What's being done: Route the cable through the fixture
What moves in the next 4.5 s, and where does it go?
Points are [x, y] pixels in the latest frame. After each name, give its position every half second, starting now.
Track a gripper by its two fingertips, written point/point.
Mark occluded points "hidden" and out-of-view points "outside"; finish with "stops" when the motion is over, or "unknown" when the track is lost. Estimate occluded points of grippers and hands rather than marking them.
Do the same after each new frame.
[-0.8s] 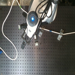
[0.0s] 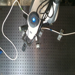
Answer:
white cable: [26, 29] [26, 29] [27, 30] [27, 30] [27, 30] [27, 30] [27, 30] [27, 31] [27, 30] [27, 30]
robot's right gripper: [36, 29]/[36, 28] [37, 31]/[37, 30] [38, 30]/[38, 29] [42, 30]/[42, 29] [42, 29]/[42, 29] [41, 29]/[42, 29] [41, 29]/[42, 29] [41, 28]/[41, 28] [40, 26]/[40, 27] [40, 25]/[40, 25]

